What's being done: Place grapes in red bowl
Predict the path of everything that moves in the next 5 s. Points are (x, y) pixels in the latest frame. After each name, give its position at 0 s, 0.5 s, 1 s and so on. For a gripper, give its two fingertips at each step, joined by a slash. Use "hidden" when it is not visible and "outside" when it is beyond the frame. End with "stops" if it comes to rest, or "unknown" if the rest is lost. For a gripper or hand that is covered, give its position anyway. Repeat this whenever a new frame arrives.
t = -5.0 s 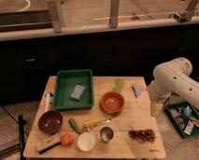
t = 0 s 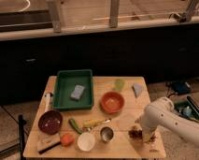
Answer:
bunch of purple grapes: (142, 135) (138, 133) (134, 132) (129, 130) (125, 128) (120, 126) (116, 125) (112, 123) (107, 121) (103, 119) (99, 118)
robot's right gripper: (145, 142)/(136, 124) (143, 139)/(137, 128) (141, 133)/(140, 130) (142, 127)/(141, 126) (144, 126)/(142, 123) (137, 122)/(136, 120) (127, 118)/(126, 117) (117, 118)/(116, 116) (111, 118)/(110, 116) (103, 117)/(102, 116) (98, 116)/(97, 115)

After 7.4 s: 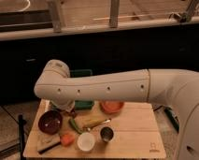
bunch of purple grapes: (69, 112) (81, 108) (88, 102) (96, 98) (105, 94) (111, 90) (113, 92) (115, 91) (113, 101) (108, 109) (104, 114)
red bowl: (112, 103) (112, 103) (112, 103) (112, 103) (112, 103) (112, 103) (112, 103) (112, 103) (112, 103) (110, 104) (106, 105)
robot's right gripper: (68, 111)/(66, 111) (79, 107)/(77, 106) (87, 102)/(86, 101) (96, 95)/(95, 94) (106, 89)/(105, 88) (111, 88)/(110, 87) (114, 89)/(113, 88) (118, 94)/(110, 86) (123, 99)/(107, 81) stops

